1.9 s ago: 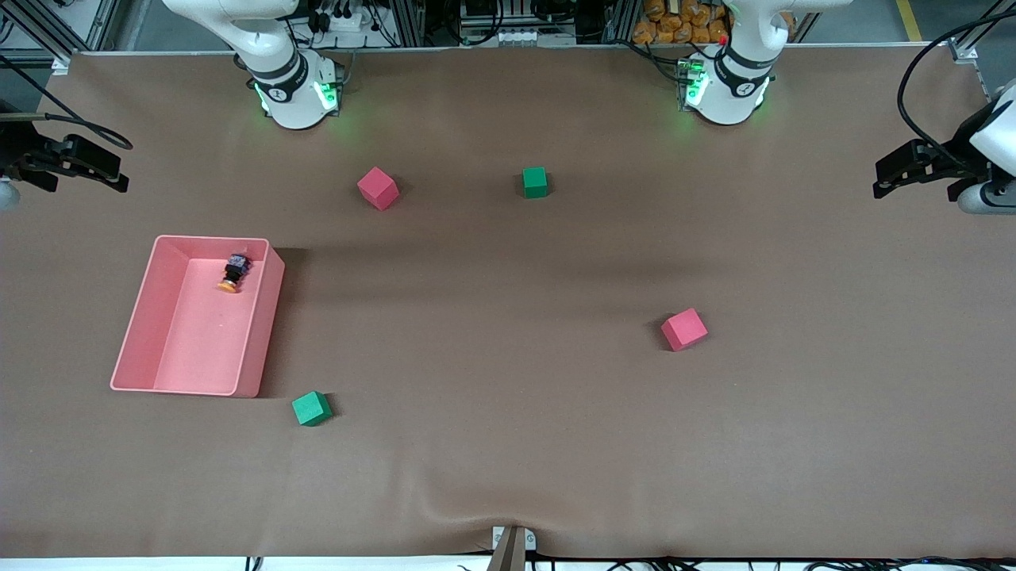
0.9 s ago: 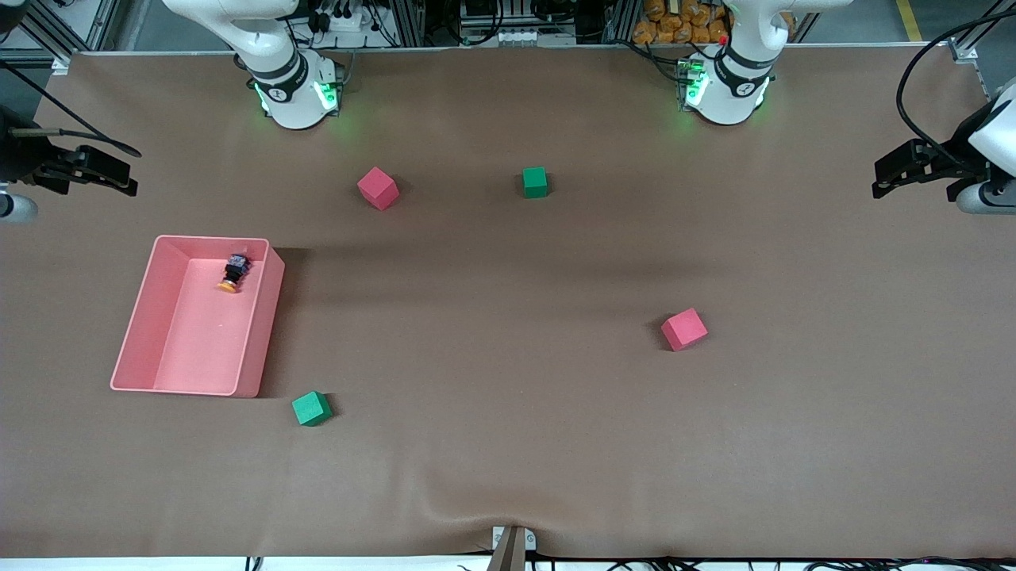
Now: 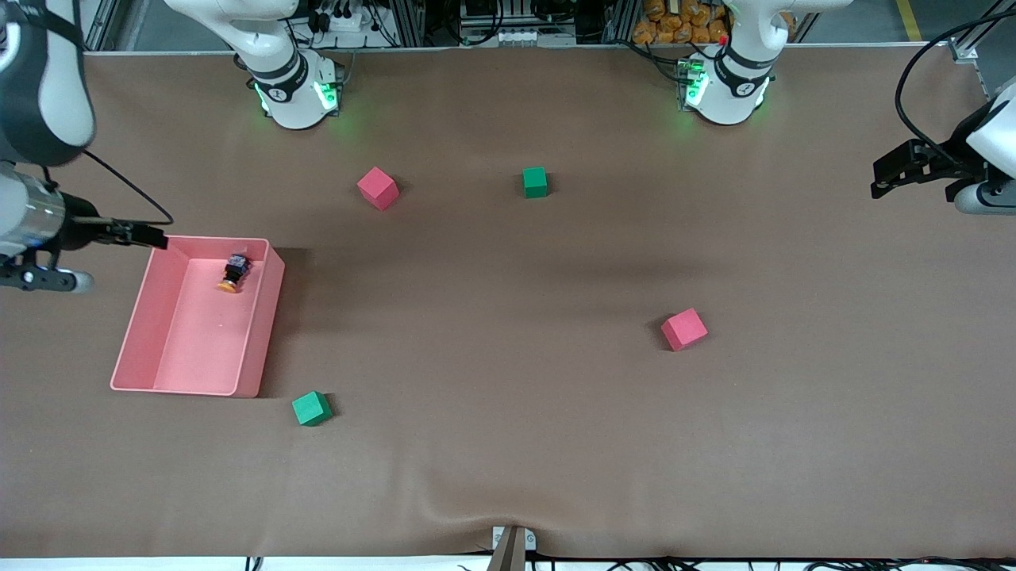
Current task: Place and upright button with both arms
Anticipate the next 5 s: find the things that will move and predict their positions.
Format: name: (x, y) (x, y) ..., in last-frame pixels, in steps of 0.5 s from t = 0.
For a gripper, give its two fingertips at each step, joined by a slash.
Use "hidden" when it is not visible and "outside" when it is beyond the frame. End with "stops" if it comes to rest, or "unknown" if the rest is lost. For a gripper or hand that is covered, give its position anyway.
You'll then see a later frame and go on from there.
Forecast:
black push button with orange cap: (235, 271) (235, 271) (235, 271) (235, 271) (234, 271) (231, 271) (227, 271) (221, 271) (206, 272) (190, 273) (191, 276)
robot's right gripper: (111, 238)/(164, 243) (155, 260)/(201, 264) (188, 262)/(229, 265) (208, 268)/(246, 270) (213, 274)/(251, 277) (215, 276)/(252, 279) (223, 279)/(245, 281) (220, 281)/(229, 282) (212, 281)/(221, 281) (195, 283)/(204, 283) (180, 287)/(190, 286)

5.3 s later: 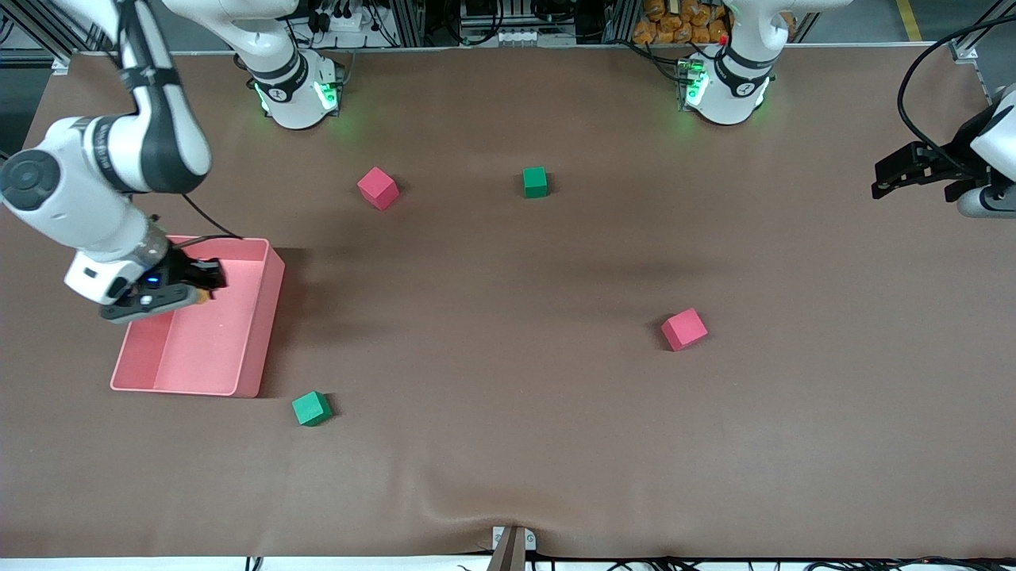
black push button with orange cap: (202, 281) (304, 295) hidden hidden (518, 308) stops
robot's left gripper: (877, 193)/(945, 195) (877, 193)/(945, 195) (877, 192)/(944, 193) (877, 190)/(944, 193) (877, 190)/(944, 193) (877, 190)/(944, 193) (875, 190)/(942, 193) (851, 194)/(914, 199) (753, 212)/(808, 226) (639, 263)/(689, 271) (558, 282)/(605, 280)
robot's right gripper: (201, 298)/(212, 296) (299, 312)/(310, 306) (419, 312)/(430, 308) (486, 313)/(495, 312) (511, 314)/(525, 314) (499, 314)/(540, 313) (485, 327)/(529, 329) (395, 327)/(445, 318) (278, 300)/(331, 286) (182, 268)/(240, 262) (98, 256)/(158, 254)

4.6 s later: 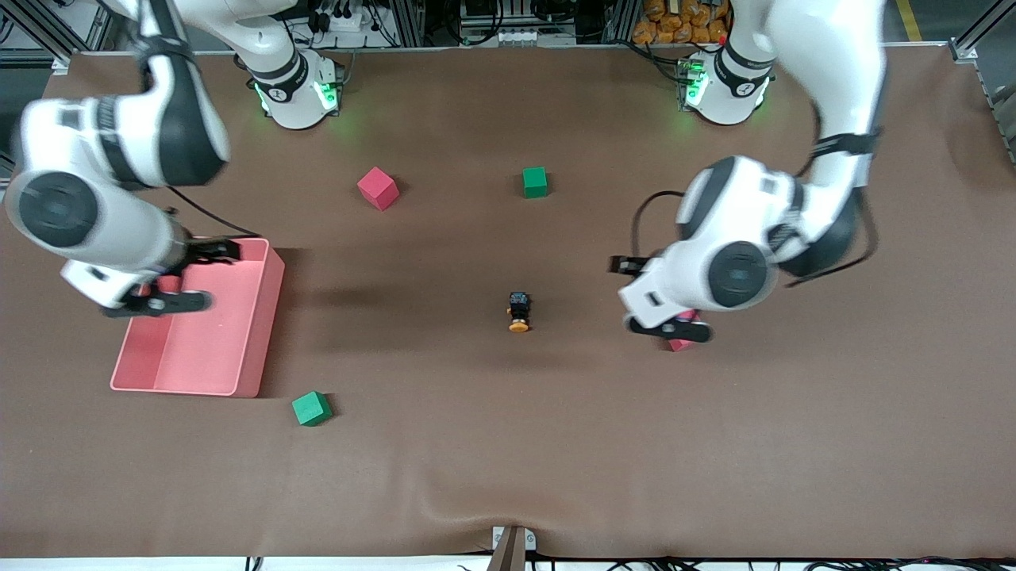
black push button with orange cap: (519, 311) (519, 311) hidden hidden hidden hidden hidden hidden hidden (494, 290) (505, 289)
robot's left gripper: (619, 269)/(669, 275) (552, 285)/(598, 282) (499, 291)/(541, 287) (497, 298)/(538, 295) (499, 308)/(537, 306) (500, 310)/(537, 307) (504, 311)/(539, 309) (509, 311)/(535, 310) (509, 312)/(527, 311) (487, 300)/(504, 295) (492, 292)/(509, 284)
robot's right gripper: (166, 262)/(225, 259) (91, 256)/(152, 255) (48, 236)/(117, 234) (43, 209)/(106, 213) (60, 209)/(127, 211) (56, 210)/(124, 213) stops

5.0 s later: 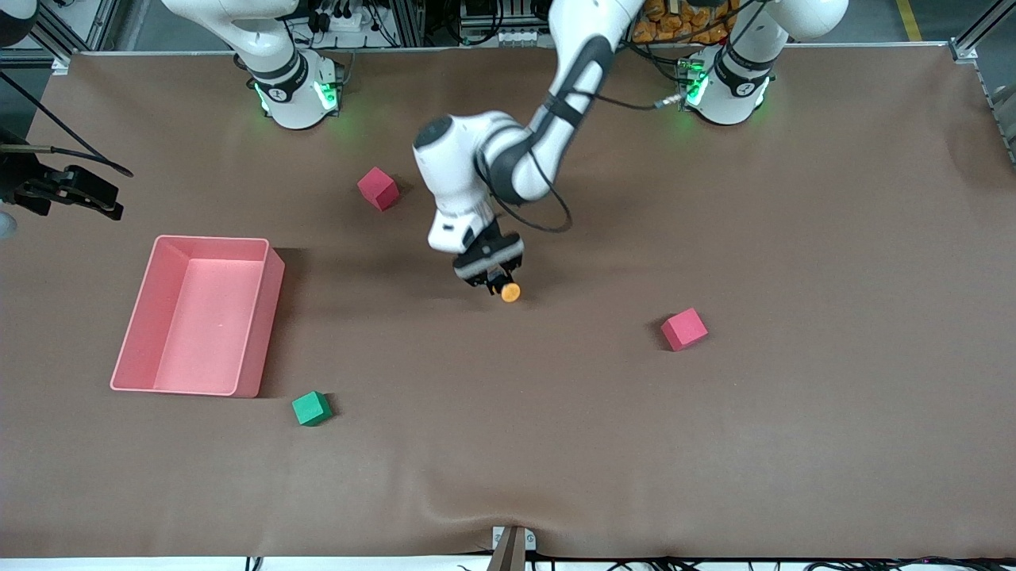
black push button with orange cap: (506, 289) (491, 273) (487, 276) (492, 275) (497, 274) stops
robot's left gripper: (492, 291)/(509, 283) (477, 278)/(494, 270) (480, 283)/(497, 277) (481, 286)/(499, 280) (487, 284)/(505, 278) (497, 286)/(514, 279) (497, 284)/(514, 277) (481, 281)/(518, 266) (466, 250)/(505, 232) (467, 234)/(512, 213) (506, 232)/(560, 211)

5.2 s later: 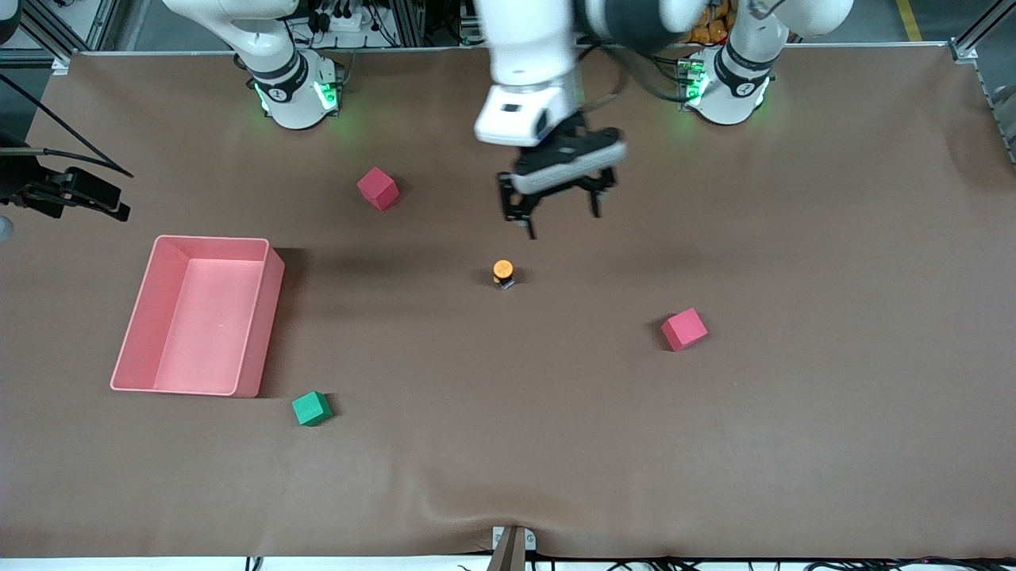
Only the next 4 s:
robot's left gripper: (534, 237)/(592, 217) (656, 238)/(724, 227) (820, 206)/(896, 209) (903, 205)/(973, 218) (841, 182)/(913, 191) (848, 182)/(919, 190) (851, 184)/(923, 191) stops

